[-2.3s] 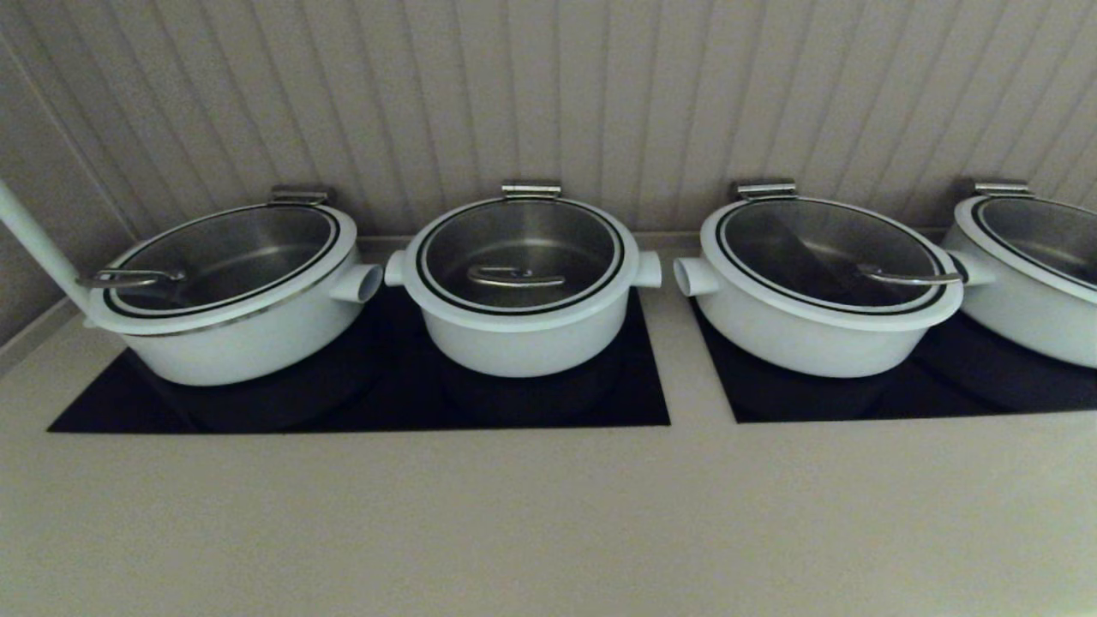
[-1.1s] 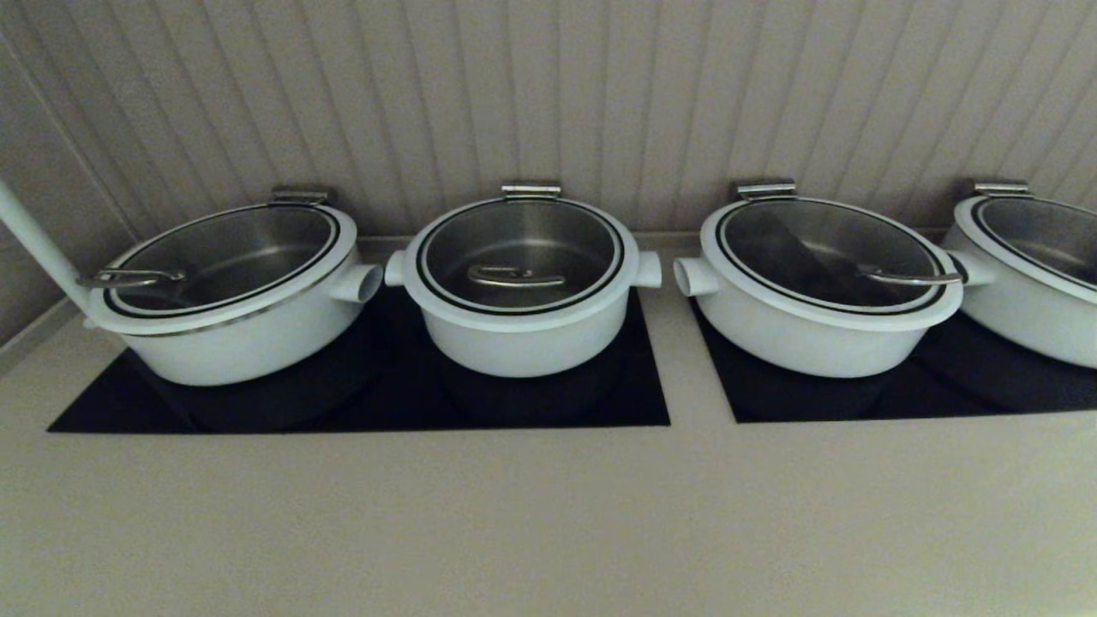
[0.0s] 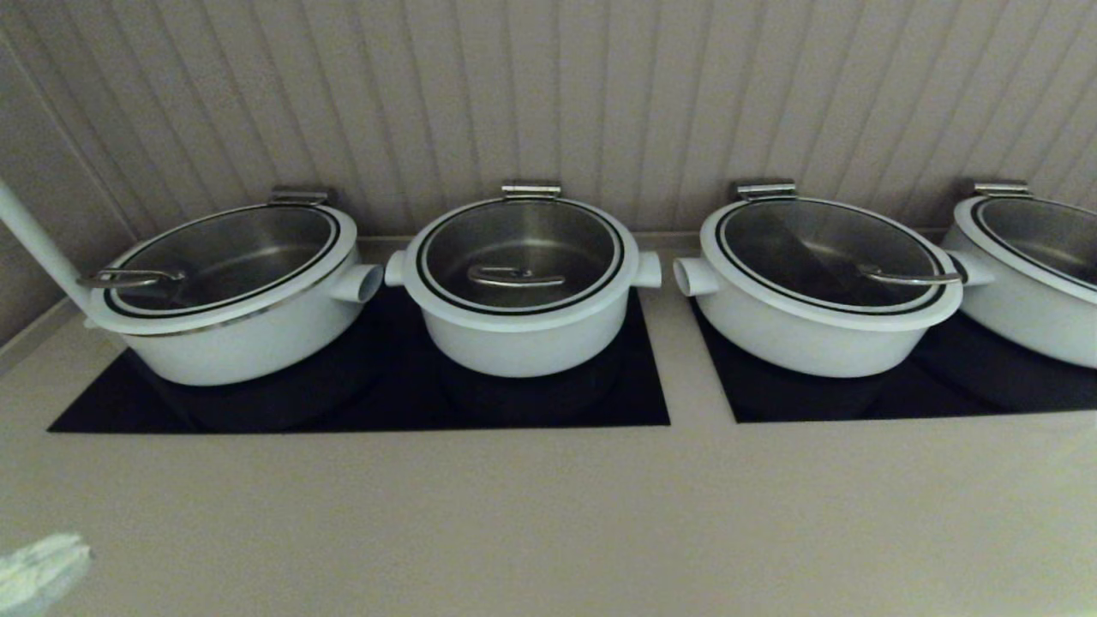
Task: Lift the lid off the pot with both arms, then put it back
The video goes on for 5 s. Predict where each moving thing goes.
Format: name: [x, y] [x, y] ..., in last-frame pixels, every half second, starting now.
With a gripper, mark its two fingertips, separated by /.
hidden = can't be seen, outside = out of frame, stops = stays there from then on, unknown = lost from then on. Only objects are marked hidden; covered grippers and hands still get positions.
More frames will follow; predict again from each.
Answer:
robot's left gripper: [78, 532]/[81, 536] [293, 372]/[295, 375] [384, 342]/[385, 344] [441, 327]/[443, 329] [479, 324]/[480, 326] [499, 309]/[501, 310] [515, 307]/[517, 309] [521, 293]/[522, 294] [520, 297]/[522, 298] [519, 290]/[521, 291] [520, 276]/[522, 277]

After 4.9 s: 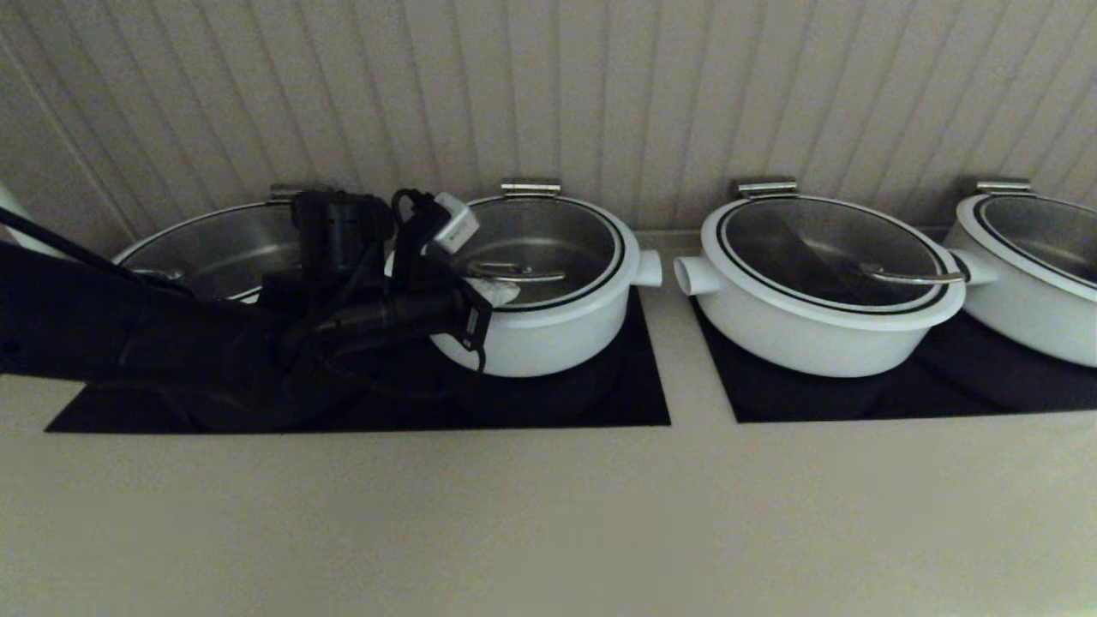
robot's left gripper: [520, 284]/[521, 285] [521, 264]/[523, 266] [523, 242]/[525, 243] [524, 230]/[526, 231] [524, 226]/[526, 227] stops
robot's right gripper: outside outside outside outside outside outside outside [966, 461]/[969, 457] [836, 388]/[838, 385] [744, 343]/[746, 340] [663, 301]/[665, 298]

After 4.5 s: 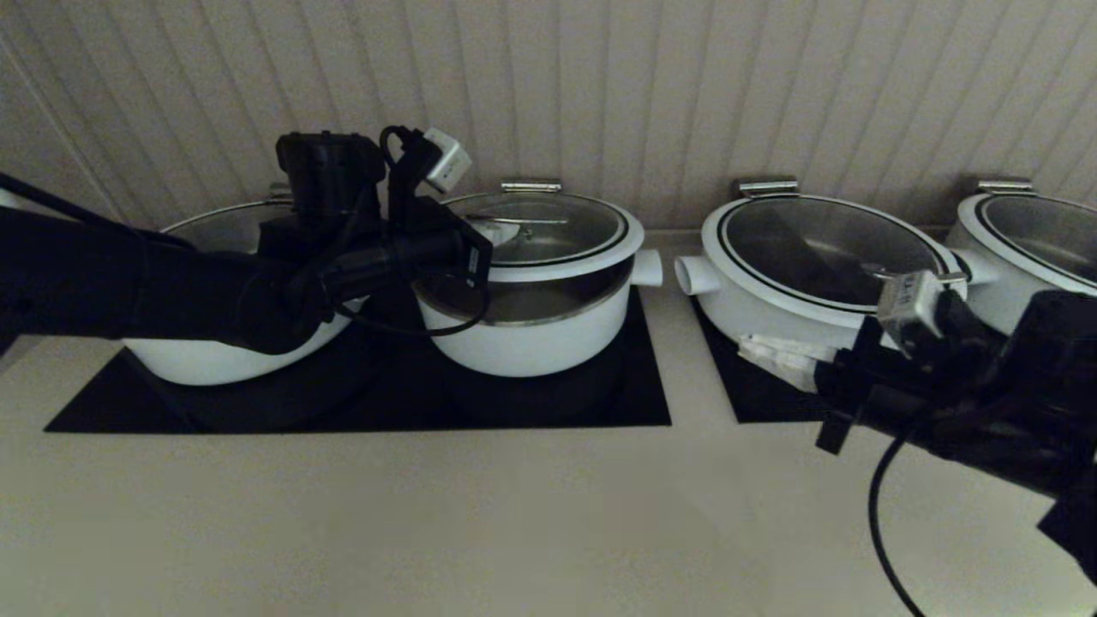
robot's left gripper: [518, 219]/[520, 220] [519, 220]/[521, 221] [519, 222]/[521, 223] [519, 222]/[521, 223] [519, 222]/[521, 223] [519, 221]/[521, 222] [518, 218]/[520, 219] [516, 214]/[518, 215] [497, 222]/[499, 223] [479, 221]/[481, 222] [451, 233]/[453, 234]
robot's right gripper: [738, 338]/[739, 335] [659, 304]/[660, 302] [633, 309]/[635, 306] [617, 297]/[618, 295] [609, 281]/[611, 279] [606, 271]/[607, 269] [600, 262]/[602, 260] [592, 236]/[594, 234] stops

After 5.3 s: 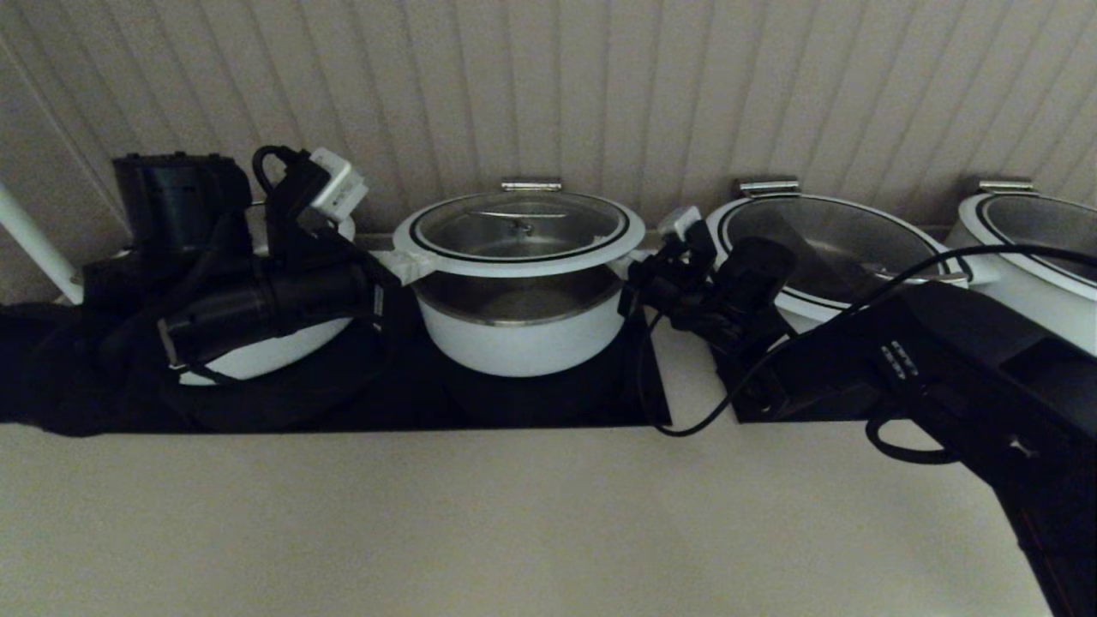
robot's left gripper: [439, 253]/[441, 254] [427, 314]/[429, 316] [449, 299]/[451, 300] [471, 291]/[473, 293] [479, 268]/[481, 269] [483, 269]/[485, 270] [483, 271]/[485, 272] [485, 257]/[487, 258] stops
robot's right gripper: [593, 235]/[595, 234] [595, 235]/[597, 233] [596, 234]/[598, 232] [596, 234]/[598, 232] [596, 232]/[598, 231] [596, 232]/[598, 230] [596, 231]/[598, 229] [597, 229]/[598, 227] [602, 250]/[604, 249] [632, 286]/[634, 285] [696, 303]/[698, 301]

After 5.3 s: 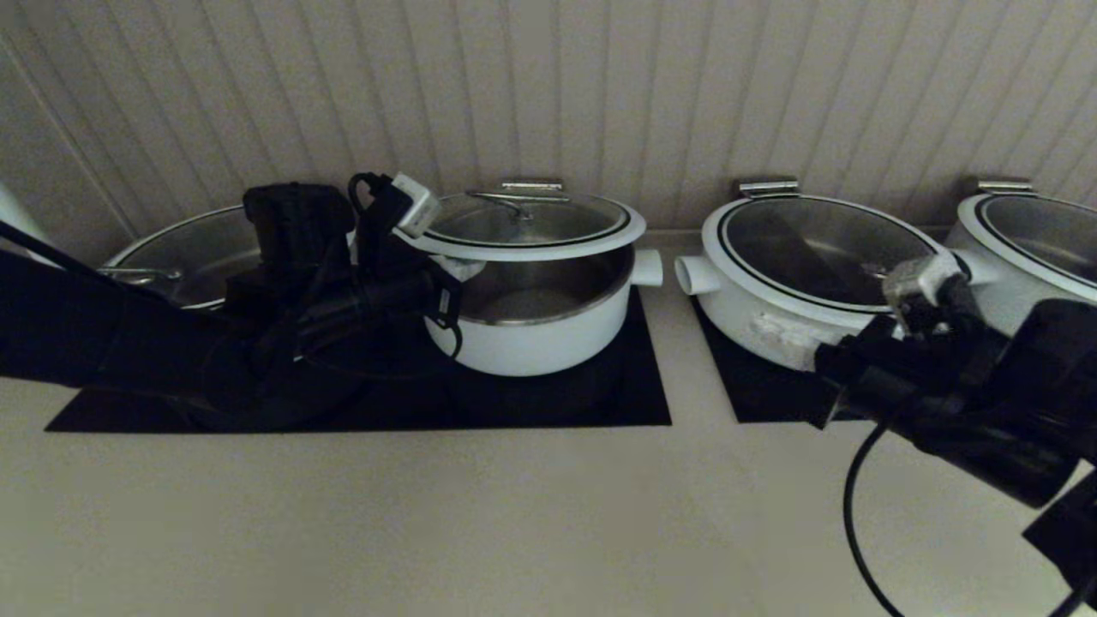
robot's right gripper: [748, 315]/[750, 314] [887, 351]/[890, 350] [974, 419]/[978, 418] [1035, 535]/[1039, 534] outside outside outside outside outside stops

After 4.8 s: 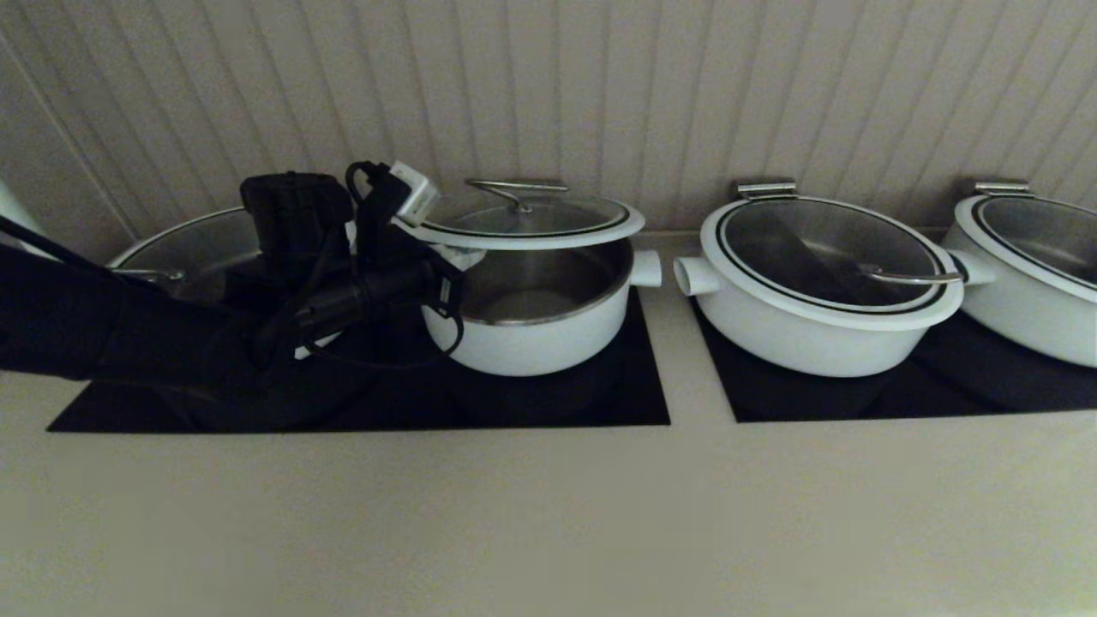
glass pot lid with white rim: [518, 216] [518, 211] [516, 202] [515, 194] [515, 182] [517, 169] [519, 163] [521, 150] [522, 140] [522, 132] [523, 123]
robot's left gripper: [485, 241]/[487, 242] [484, 233]/[486, 235] [483, 222]/[486, 223] [480, 202]/[482, 204] [477, 176]/[479, 177] [475, 153]/[477, 154] [476, 141]/[478, 143] [481, 130]/[483, 132] [483, 104]/[485, 105] [466, 71]/[469, 72] [463, 80]/[465, 81]

